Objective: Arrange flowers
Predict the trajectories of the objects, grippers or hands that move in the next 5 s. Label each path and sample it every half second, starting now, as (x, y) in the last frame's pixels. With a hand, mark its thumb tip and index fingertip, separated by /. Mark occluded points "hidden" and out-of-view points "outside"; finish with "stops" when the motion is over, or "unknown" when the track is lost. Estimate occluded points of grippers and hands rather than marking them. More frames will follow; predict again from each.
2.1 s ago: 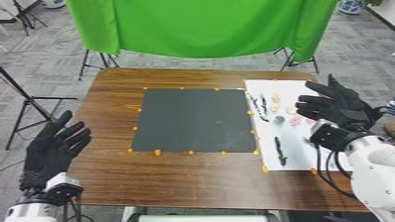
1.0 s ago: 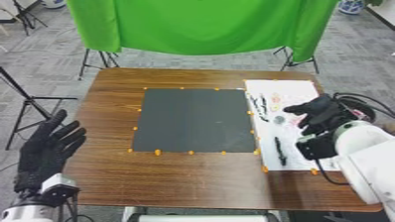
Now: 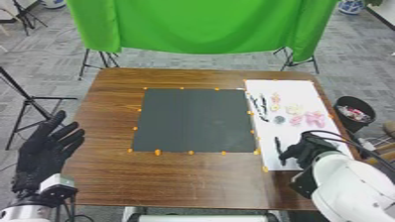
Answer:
left hand: (44, 123)/(63, 112) (45, 123)/(64, 112) (46, 122)/(65, 111) (47, 122)/(66, 111) (47, 121)/(66, 110) (44, 122)/(64, 109) (42, 122)/(62, 109) (40, 122)/(61, 108) (32, 123)/(53, 109) (35, 121)/(56, 108) (40, 104)/(61, 93)
right hand: (280, 157)/(295, 158) (278, 158)/(289, 157) (277, 160)/(283, 156) (277, 160)/(281, 154) (279, 158)/(283, 153) (279, 157)/(283, 152) (277, 151)/(281, 147) (274, 141)/(278, 138) (248, 119)/(253, 117) (201, 109)/(205, 108) (175, 122)/(179, 120)

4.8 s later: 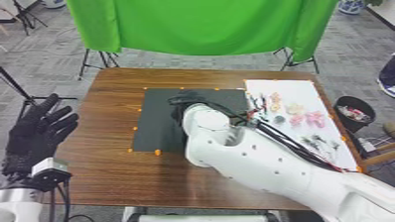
left hand: (35, 106)/(56, 95) (49, 99)/(70, 89) (59, 89)/(80, 79) (64, 88)/(84, 79) (59, 94)/(79, 84) (49, 107)/(69, 95) (51, 107)/(71, 95) (52, 106)/(72, 95) (44, 116)/(63, 104) (39, 119)/(58, 106) (39, 117)/(59, 104)
right hand: (177, 118)/(181, 116) (171, 131)/(175, 128) (172, 133)/(175, 130) (168, 135)/(172, 132) (154, 141)/(166, 135) (149, 128)/(169, 134) (157, 131)/(173, 136) (156, 129)/(176, 132) (179, 112)/(204, 119) (248, 112)/(272, 120) (302, 131)/(321, 137)

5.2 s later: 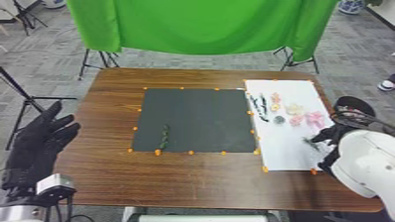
branched green sprig with leaf tufts: (322, 149) (322, 149) (321, 147) (319, 141) (307, 123) (259, 108) (204, 106) (190, 114) (186, 125) (183, 134) (184, 135)
left hand: (40, 117)/(60, 103) (41, 115)/(61, 102) (43, 114)/(63, 101) (43, 115)/(64, 101) (38, 117)/(58, 103) (26, 120)/(48, 106) (36, 112)/(57, 100) (42, 108)/(63, 96) (47, 104)/(68, 92) (50, 102)/(71, 90) (47, 107)/(68, 94)
right hand: (311, 141)/(329, 145) (314, 149)/(326, 150) (315, 153)/(323, 153) (315, 147)/(322, 147) (310, 131)/(316, 129) (260, 115)/(266, 113) (206, 112)/(211, 111) (193, 121)/(198, 119) (189, 132)/(194, 130) (186, 138)/(193, 136) (187, 124)/(199, 125)

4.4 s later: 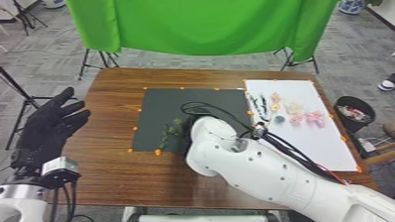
forked dark green sprig: (260, 107) hidden hidden hidden (260, 107) (260, 107) (260, 107) (264, 107) (269, 106) (273, 102) (266, 86)
left hand: (51, 101)/(72, 89) (48, 106)/(69, 94) (45, 111)/(66, 98) (45, 114)/(65, 101) (48, 109)/(68, 97) (53, 109)/(73, 96) (54, 108)/(74, 96) (59, 105)/(79, 94) (58, 107)/(79, 95) (53, 113)/(80, 98) (51, 116)/(76, 102)
right hand: (186, 141)/(191, 138) (187, 126)/(198, 127) (187, 112)/(204, 116) (220, 98)/(237, 104) (255, 97)/(268, 105) (248, 105)/(263, 112) (248, 110)/(264, 113) (256, 113)/(266, 112) (267, 110)/(272, 109) (270, 106)/(275, 105) (260, 92)/(266, 90)

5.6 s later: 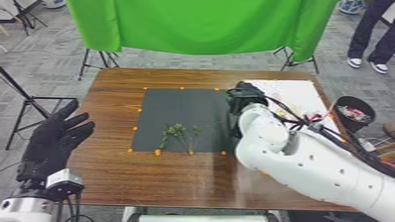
forked dark green sprig: (235, 103) (228, 119) (221, 133) (217, 136) stops
left hand: (51, 117)/(77, 102) (52, 116)/(77, 101) (53, 115)/(78, 101) (53, 116)/(79, 102) (52, 119)/(79, 104) (52, 120)/(77, 105) (52, 119)/(78, 105) (54, 118)/(79, 103) (54, 117)/(80, 102) (53, 117)/(79, 102) (43, 118)/(68, 103)
right hand: (233, 110)/(238, 108) (226, 126)/(231, 123) (220, 139)/(225, 136) (216, 140)/(223, 138) (215, 133)/(231, 134) (225, 111)/(244, 118) (256, 118)/(271, 122) (269, 123)/(283, 125) (273, 126)/(284, 126) (273, 131)/(279, 127) (261, 125)/(267, 123)

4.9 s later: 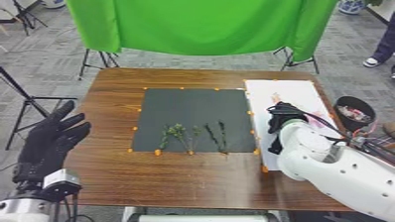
left hand: (48, 117)/(73, 102) (21, 123)/(46, 108) (26, 112)/(51, 97) (31, 100)/(56, 87) (36, 96)/(61, 83) (43, 94)/(67, 83) (51, 95)/(73, 85) (35, 106)/(57, 94) (32, 118)/(54, 105) (37, 121)/(59, 108) (43, 119)/(66, 106)
right hand: (270, 131)/(276, 128) (227, 103)/(233, 102) (197, 113)/(202, 112) (166, 123)/(171, 121) (159, 130)/(164, 128) (158, 135)/(164, 133) (152, 136)/(163, 134) (139, 129)/(159, 135) (155, 104)/(181, 111) (191, 97)/(216, 103) (236, 105)/(256, 110)

